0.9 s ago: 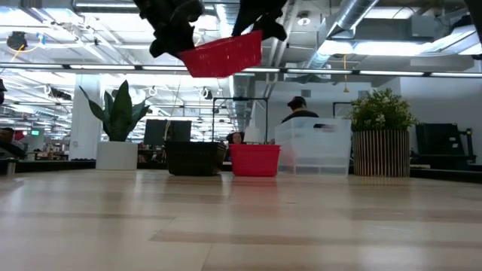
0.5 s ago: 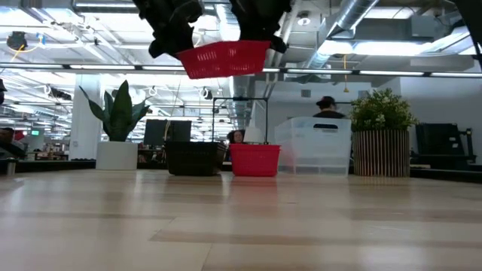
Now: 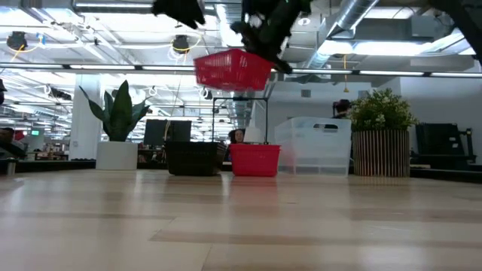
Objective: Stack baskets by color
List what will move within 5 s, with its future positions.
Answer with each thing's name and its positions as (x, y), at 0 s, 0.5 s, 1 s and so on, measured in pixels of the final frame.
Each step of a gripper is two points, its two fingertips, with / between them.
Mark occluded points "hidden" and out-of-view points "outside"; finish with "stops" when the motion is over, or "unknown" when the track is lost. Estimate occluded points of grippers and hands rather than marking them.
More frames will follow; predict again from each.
red plastic basket: (233, 70) (242, 105) (254, 122) (261, 131) (259, 135) (258, 140) (257, 147) (256, 157) stops
robot's left gripper: (198, 31)/(204, 27) outside outside outside outside outside outside outside outside (96, 32)/(95, 18) (113, 42)/(111, 26)
robot's right gripper: (245, 81)/(245, 81) (253, 114)/(253, 114) (266, 136)/(266, 136) (278, 140)/(280, 140) (272, 138)/(277, 139) (260, 133)/(274, 138) (255, 117)/(268, 123) (260, 109)/(269, 113) outside (379, 16)/(378, 26) (378, 57)/(377, 66)

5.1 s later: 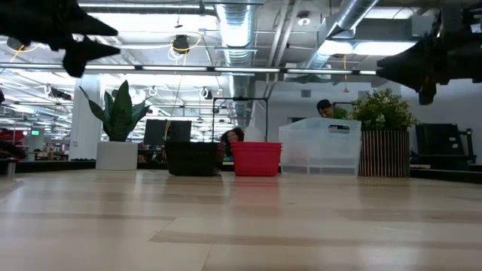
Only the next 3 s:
robot's left gripper: (119, 51)/(117, 35) (132, 84)/(129, 70) (130, 83)/(126, 67) stops
robot's right gripper: (377, 63)/(376, 72) (376, 71)/(376, 80) (375, 75)/(376, 83) stops

